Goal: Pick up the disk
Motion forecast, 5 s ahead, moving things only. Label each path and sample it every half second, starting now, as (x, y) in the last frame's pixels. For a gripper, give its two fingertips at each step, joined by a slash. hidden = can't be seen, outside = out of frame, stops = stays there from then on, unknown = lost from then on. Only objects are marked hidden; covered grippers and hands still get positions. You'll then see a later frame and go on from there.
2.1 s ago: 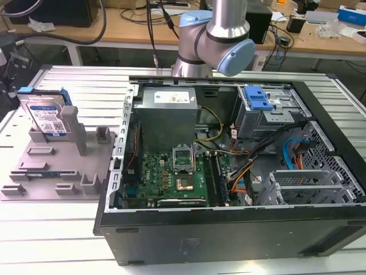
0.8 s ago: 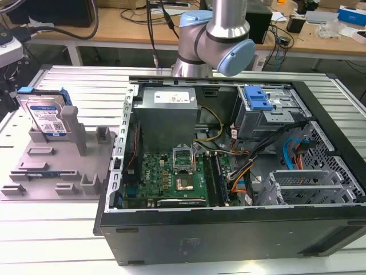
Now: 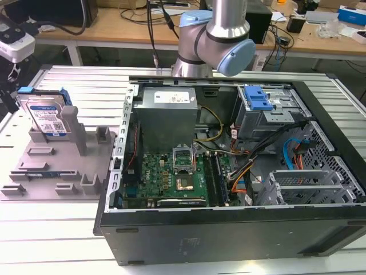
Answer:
robot gripper: (14, 112)/(0, 106) (23, 105)/(0, 115) (24, 104)/(1, 118) (24, 104)/(3, 120) (24, 104)/(4, 120) (23, 104)/(6, 121) (23, 104)/(10, 121) (25, 100)/(12, 117) (27, 95)/(14, 111) (27, 91)/(14, 107) (27, 88)/(14, 102)

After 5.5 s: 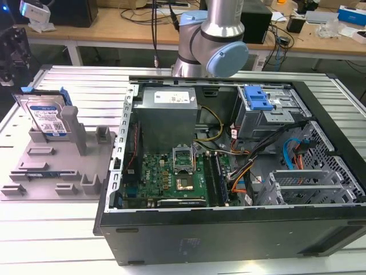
robot gripper: (26, 84)/(14, 98) (27, 85)/(15, 99) (29, 86)/(17, 100) (30, 87)/(19, 100) (31, 88)/(20, 101) (32, 89)/(21, 101) (33, 90)/(23, 102) (33, 91)/(23, 103) stops

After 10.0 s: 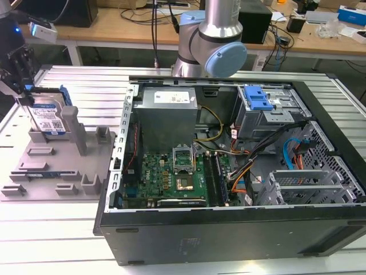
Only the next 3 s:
hard disk in blue caddy: (47, 111) (45, 107) (43, 102) (40, 97) (34, 82) (27, 65) (23, 55)
robot gripper: (32, 96)/(27, 105) (29, 91)/(24, 100) (26, 84)/(21, 94) (22, 77)/(17, 87) (13, 58)/(7, 68) (5, 37)/(3, 48) (0, 25)/(0, 36)

